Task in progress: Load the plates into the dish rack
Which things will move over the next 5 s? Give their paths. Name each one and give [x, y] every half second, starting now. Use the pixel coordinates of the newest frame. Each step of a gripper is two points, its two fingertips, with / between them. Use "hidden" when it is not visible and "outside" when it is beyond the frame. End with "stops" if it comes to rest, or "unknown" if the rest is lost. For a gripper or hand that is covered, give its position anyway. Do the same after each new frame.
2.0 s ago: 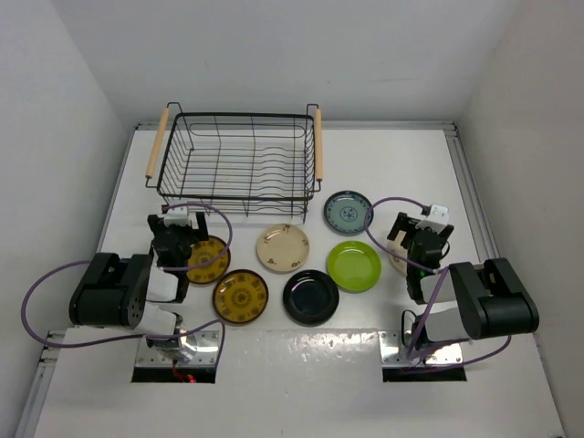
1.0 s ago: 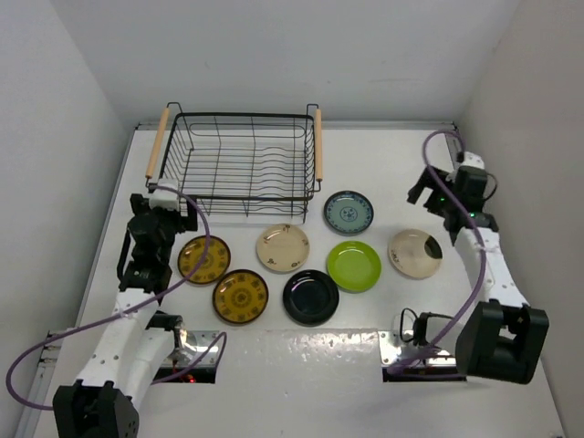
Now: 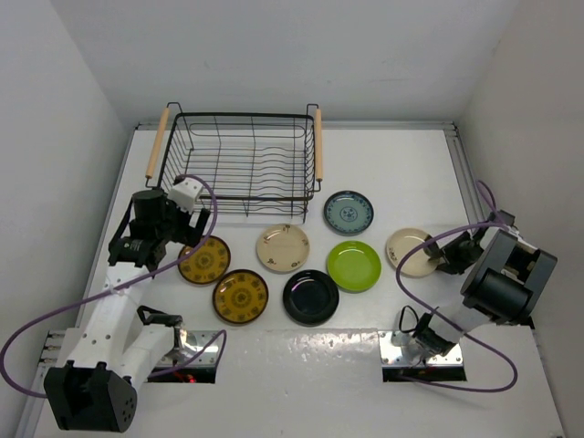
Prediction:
cream plate with dark patch: [413, 253] [414, 247] [430, 202] [411, 126] [314, 72] [272, 112] [269, 128] [267, 126] [266, 131] [270, 136] [272, 141]
robot's right gripper: [430, 260]/[435, 267] [433, 259]/[435, 261] [454, 214]/[456, 214] [445, 105]/[447, 105] [327, 54]/[328, 53] [284, 97]/[284, 96] [281, 118]/[281, 117] [279, 114]/[280, 113] [278, 119]/[278, 118] [281, 123]/[282, 122] [280, 128]/[281, 124]

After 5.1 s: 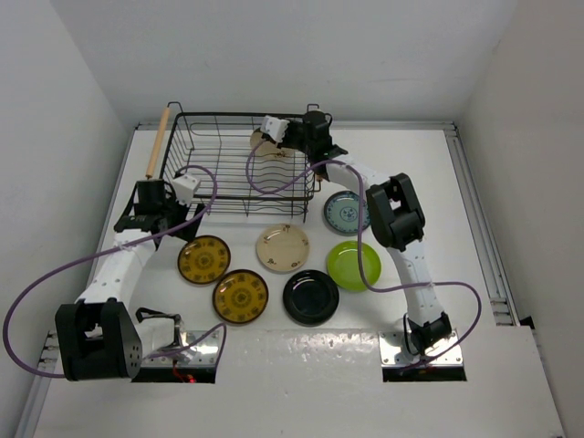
yellow patterned plate: [204, 259] [204, 259] [204, 259] [204, 260] [199, 267] [197, 286] [197, 296] [193, 286] [192, 234] [232, 175] [263, 132]
yellow patterned plate: [240, 297] [240, 297] [240, 297] [240, 297] [240, 297] [252, 303] [255, 304] stops
robot's left gripper: [166, 216]/[194, 229] [161, 222]/[189, 233] [162, 251]/[183, 263] [172, 252]/[190, 264] [187, 253]/[187, 253] [187, 268]/[187, 268] [180, 281]/[185, 286] [183, 285]/[183, 285] [183, 226]/[183, 226] [213, 135]/[213, 135] [255, 117]/[255, 117]
robot's right gripper: [279, 129]/[282, 122] [270, 132]/[282, 109] [270, 120]/[293, 92] [290, 143]/[310, 118] [292, 148]/[312, 122] [301, 163]/[320, 138] [311, 170]/[331, 144] [315, 171]/[336, 146] [272, 191]/[283, 159] [297, 167]/[315, 140] [334, 147]/[358, 124]

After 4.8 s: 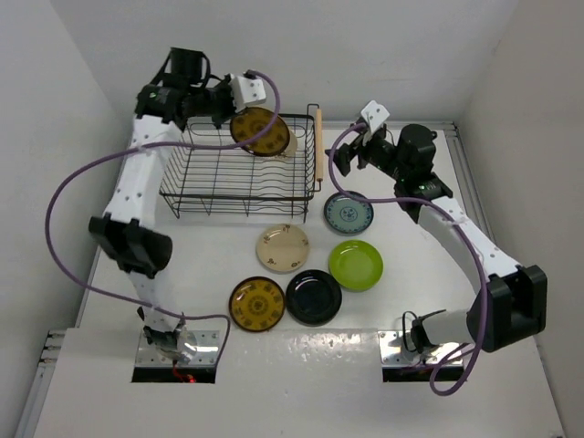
yellow patterned plate: [260, 131] [268, 133] [272, 142] [275, 142] [276, 140] [276, 138] [275, 143] stops
robot's left gripper: [246, 111]/[246, 111] [259, 111]/[259, 111] [265, 131]/[265, 131] [269, 126]/[269, 126] [267, 126]/[267, 126] [270, 121]/[270, 121] [270, 132]/[270, 132] [263, 129]/[270, 149] [259, 125]/[274, 150] [254, 121]/[272, 144] [254, 125]/[271, 147]
robot's right gripper: [327, 149]/[350, 125] [337, 148]/[360, 129] [347, 138]/[371, 121] [351, 137]/[375, 120] [352, 135]/[376, 118] [353, 133]/[377, 115] [353, 132]/[378, 114] [359, 145]/[384, 138] [364, 173]/[391, 176] [362, 196]/[376, 203] [363, 211]/[369, 214]

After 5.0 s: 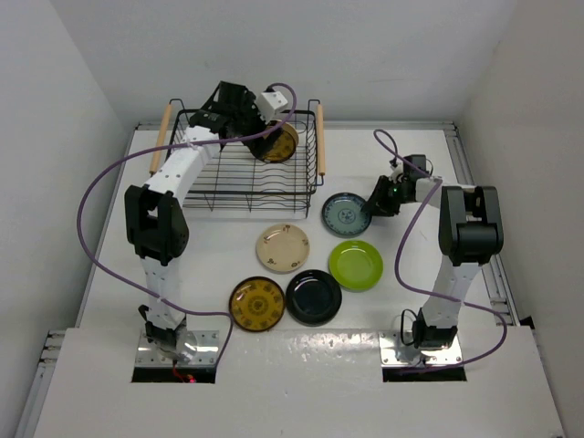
blue patterned plate: [347, 214] [367, 197] [330, 110] [280, 104] [273, 131] [273, 146] stops
robot's left gripper: [254, 125]/[271, 147] [250, 124]/[268, 147] [236, 124]/[256, 144] [203, 116]/[228, 131] [195, 126]/[220, 140] [189, 130]/[214, 142] [189, 130]/[213, 142] [193, 130]/[216, 142] [205, 132]/[224, 147] [249, 168]/[253, 189] [238, 252]/[241, 273]
robot's right gripper: [363, 211]/[369, 214] [389, 193]/[390, 193] [386, 66]/[388, 65] [292, 93]/[293, 92] [285, 118]/[285, 117] [285, 130]/[285, 129] [282, 136]/[282, 135] [279, 143]/[284, 131] [278, 120]/[286, 108] [286, 115]/[312, 92] [335, 170]/[367, 160]

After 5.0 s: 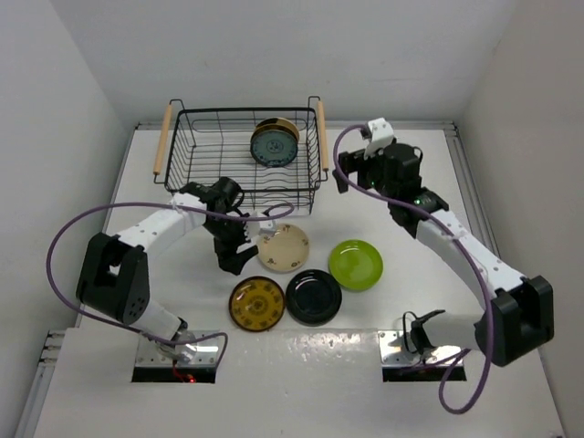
yellow patterned plate: [256, 304] [256, 304] [251, 309] [256, 274] [268, 176] [267, 129] [273, 133] [275, 146] [275, 151] stops
robot's left gripper: [238, 252]/[241, 273] [245, 275]/[247, 296] [248, 284]/[248, 287] [245, 268]/[245, 268] [261, 150]/[261, 150] [258, 102]/[258, 102] [267, 114]/[267, 114] [265, 131]/[265, 131] [266, 134]/[266, 134] [265, 137]/[268, 148] [265, 114]/[274, 136]
robot's right gripper: [335, 170]/[367, 160] [342, 197]/[376, 185] [350, 206]/[385, 193] [340, 211]/[372, 193] [342, 187]/[374, 173] [353, 149]/[385, 140] [352, 141]/[383, 133] [351, 147]/[381, 139] [352, 147]/[383, 138] [352, 152]/[381, 145] [364, 219]/[386, 225]

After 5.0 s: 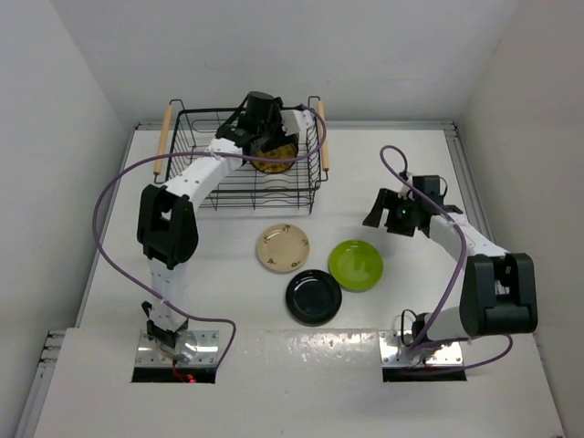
lime green plate: [356, 265] [356, 265] [361, 258] [383, 142] [284, 112] [271, 139] [271, 156] [273, 160] [265, 150] [268, 161] [271, 163]
robot's left gripper: [265, 114]/[273, 136] [251, 130]/[263, 152] [247, 175]/[257, 193] [233, 175]/[246, 190] [210, 166]/[227, 177] [205, 164]/[222, 174] [202, 161]/[219, 170] stops
robot's right gripper: [364, 223]/[386, 229] [372, 263]/[382, 268] [382, 262]/[383, 263] [413, 144]/[414, 144] [300, 88]/[301, 87] [283, 125]/[284, 124] [281, 141]/[282, 140] [283, 146]/[283, 145] [276, 138]/[277, 136] [280, 148]/[280, 147] [280, 152]/[281, 148]

